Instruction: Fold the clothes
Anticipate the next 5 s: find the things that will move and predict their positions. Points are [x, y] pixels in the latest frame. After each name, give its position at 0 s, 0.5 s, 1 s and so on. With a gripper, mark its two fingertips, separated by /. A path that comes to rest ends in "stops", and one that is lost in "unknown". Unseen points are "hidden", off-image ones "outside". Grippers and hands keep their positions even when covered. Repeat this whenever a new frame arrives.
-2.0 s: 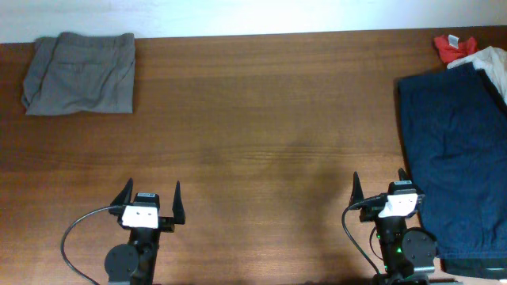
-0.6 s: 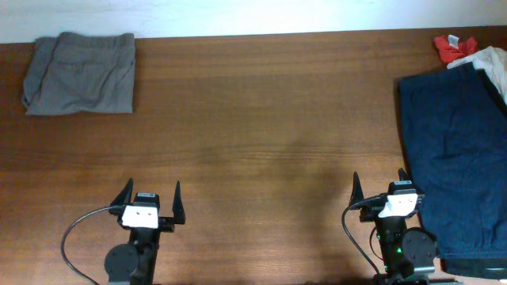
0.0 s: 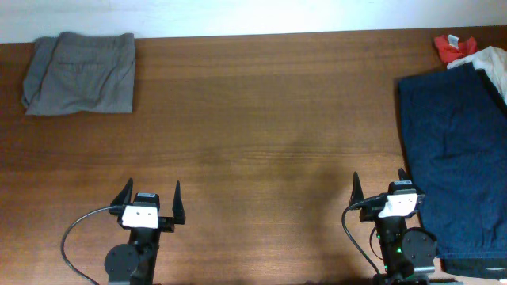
robot's right gripper: [357, 173]/[399, 170] [357, 173]/[399, 170] [321, 198]/[339, 181] [330, 198]/[350, 170] [363, 110]/[406, 114] [384, 84]/[424, 88] [398, 103]/[434, 103] [405, 106]/[423, 107] [423, 99]/[423, 99] [462, 68]/[463, 68] [469, 63]/[470, 64]

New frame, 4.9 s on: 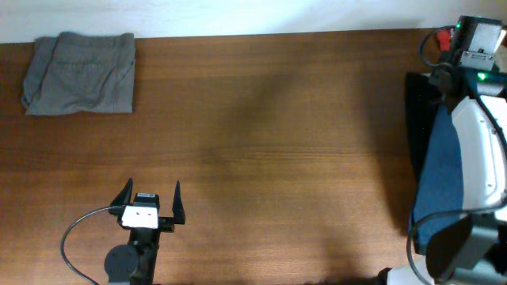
navy blue shorts: [469, 162] [425, 146] [390, 139] [363, 137] [363, 138] [363, 136] [363, 136] [329, 148] [286, 163] [265, 173] [258, 176]
black garment: [466, 173] [432, 160] [415, 154] [406, 156] [404, 155] [404, 155] [404, 155] [397, 153] [388, 151] stops
robot's right gripper: [465, 70]/[466, 70] [442, 36]/[444, 36] [409, 56]/[410, 57] [298, 81]/[322, 79] [278, 93]/[310, 87] [292, 120]/[306, 114] [297, 118]/[297, 118] [291, 92]/[291, 92] [186, 139]/[187, 139] [165, 169]/[196, 144] [327, 91]/[370, 88]

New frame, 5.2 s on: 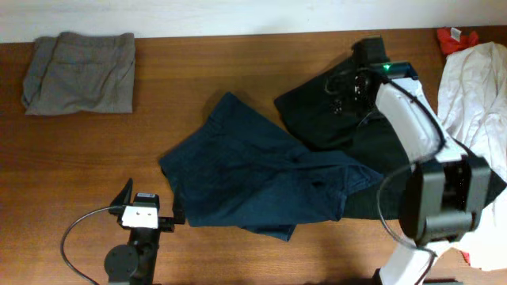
black garment: [386, 150] [386, 150] [386, 150] [386, 150] [390, 149] [425, 151] [459, 154] stops
robot's left gripper: [132, 179]/[176, 182] [132, 179]/[176, 182] [132, 179]/[176, 182] [132, 179]/[176, 182] [132, 179]/[176, 182] [132, 179]/[176, 182] [132, 179]/[176, 182] [132, 179]/[176, 182] [132, 179]/[176, 182] [169, 179]/[207, 197] [174, 176]/[210, 198]
robot's right gripper: [343, 113]/[381, 112] [349, 125]/[350, 125] [391, 121]/[415, 122] [382, 124]/[416, 125] [410, 123]/[411, 123] outside outside [366, 78]/[401, 95] [337, 116]/[376, 130] stops

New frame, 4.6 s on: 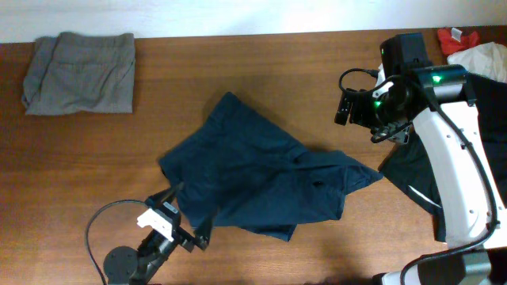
navy blue shorts: [258, 176] [258, 176] [258, 176] [258, 176] [258, 176] [257, 176] [248, 176] [225, 172] [217, 171] [211, 170] [211, 171]
robot's left gripper: [183, 182]/[217, 206] [166, 172]/[204, 188] [159, 160]/[195, 155] [137, 187]/[168, 165] [153, 178]/[185, 161] [167, 172]/[186, 166] [173, 172]/[173, 172] [146, 167]/[146, 167] [138, 168]/[139, 168] [132, 171]/[132, 171] [131, 172]/[133, 170]
robot's right gripper: [337, 118]/[376, 131] [337, 118]/[376, 131] [337, 118]/[376, 132] [337, 118]/[376, 132] [337, 118]/[376, 132] [337, 118]/[376, 132] [337, 118]/[376, 132] [332, 116]/[370, 131] [254, 219]/[289, 213] [221, 234]/[254, 228] [234, 228]/[247, 226]

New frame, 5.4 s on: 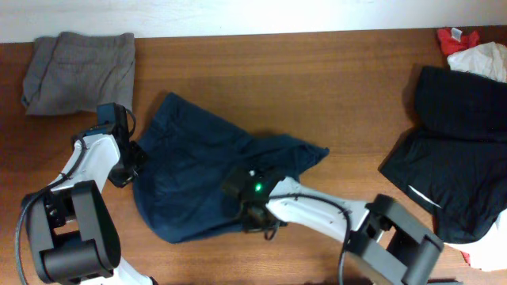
navy blue shorts: [211, 172] [216, 155] [213, 170] [211, 163] [214, 134] [199, 149] [190, 158] stops
robot's left gripper: [134, 174]/[134, 174] [109, 144]/[109, 144] [68, 147]/[68, 147] [71, 97]/[71, 96] [115, 86]/[116, 86] [93, 106]/[93, 106] [70, 140]/[86, 129] [65, 146]/[94, 126] [73, 182]/[107, 158] [92, 198]/[124, 175] [89, 187]/[120, 159]
robot's right gripper: [262, 225]/[262, 225] [334, 153]/[334, 153] [430, 131]/[430, 131] [415, 80]/[415, 81] [314, 59]/[314, 59] [285, 103]/[285, 103] [268, 125]/[280, 125] [252, 128]/[293, 125] [256, 134]/[296, 128] [282, 121]/[323, 117] [298, 142]/[336, 140]

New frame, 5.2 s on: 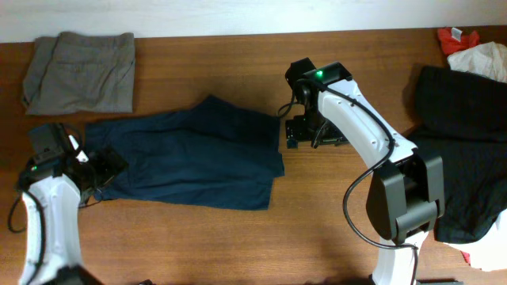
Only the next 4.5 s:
navy blue shorts: [189, 158] [189, 158] [189, 158] [189, 158] [189, 158] [189, 158] [188, 170] [186, 183] [189, 190] [190, 192]
robot's left gripper: [91, 191]/[121, 163] [80, 204]/[105, 178] [92, 200]/[106, 185] [101, 193]/[101, 193] [101, 193]/[101, 193] [101, 193]/[101, 193] [101, 194]/[101, 194] [74, 177]/[74, 177] [67, 188]/[72, 181] [82, 199]/[90, 189]
robot's right gripper: [298, 148]/[335, 145] [298, 148]/[335, 145] [298, 148]/[335, 145] [290, 133]/[326, 130] [265, 162]/[295, 157] [269, 169]/[285, 166] [274, 172]/[274, 171] [286, 169]/[286, 169] [282, 174]/[282, 174] [269, 177]/[269, 177]

